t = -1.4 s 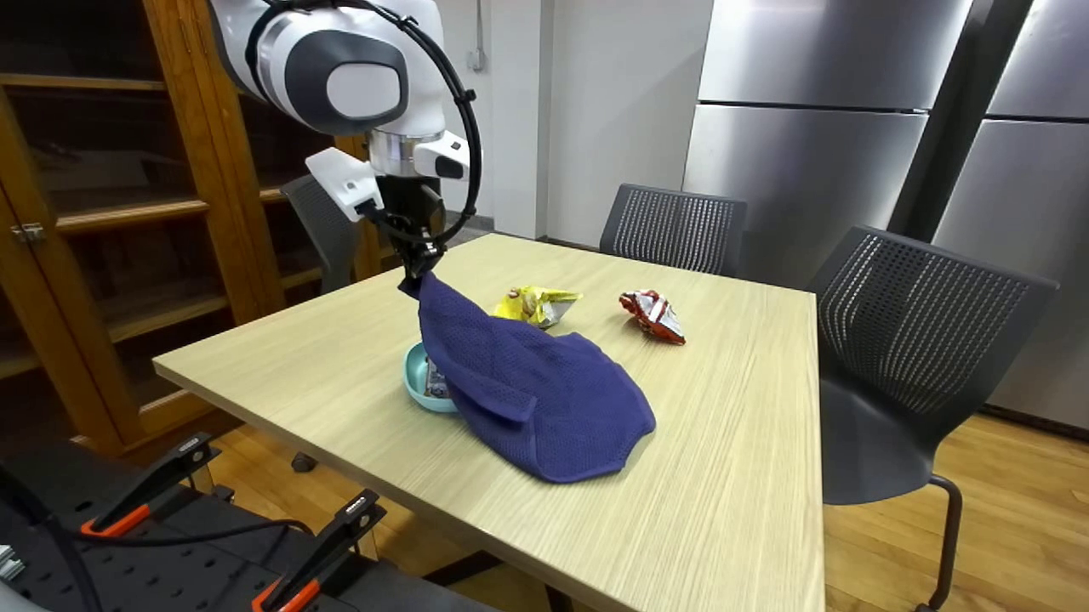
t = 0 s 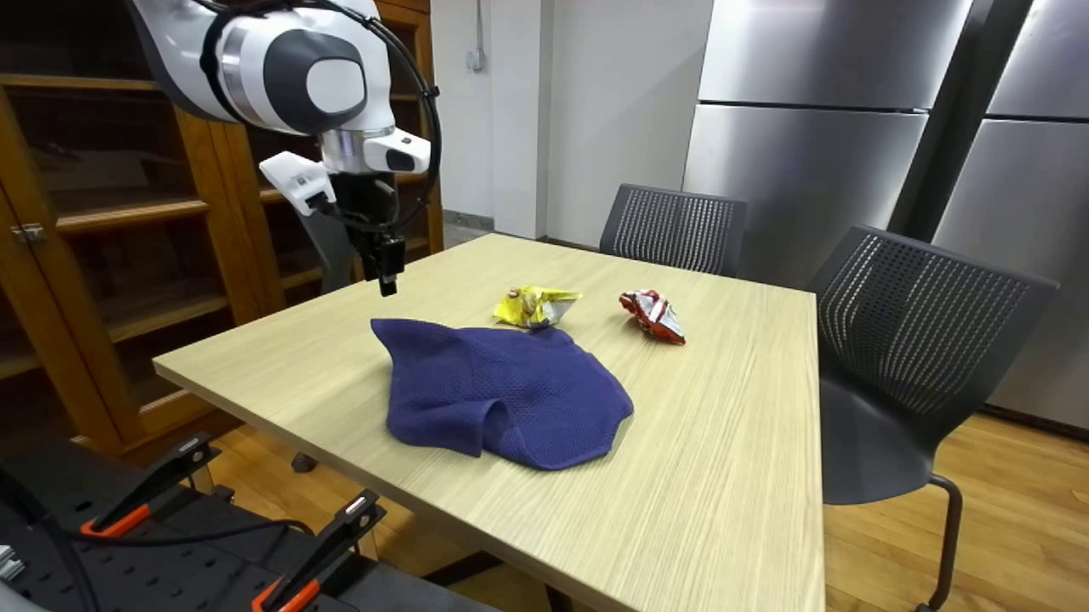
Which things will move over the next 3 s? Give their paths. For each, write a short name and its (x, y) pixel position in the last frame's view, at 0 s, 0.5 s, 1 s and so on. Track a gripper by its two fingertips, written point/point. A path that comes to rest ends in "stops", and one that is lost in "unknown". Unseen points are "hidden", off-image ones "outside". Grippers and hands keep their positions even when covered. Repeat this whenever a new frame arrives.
gripper: (389, 293)/(373, 280) (404, 288)/(375, 264) (434, 291)/(408, 262) (483, 317)/(446, 287) (581, 344)/(519, 321) (639, 344)/(563, 325) (639, 345)/(563, 326)

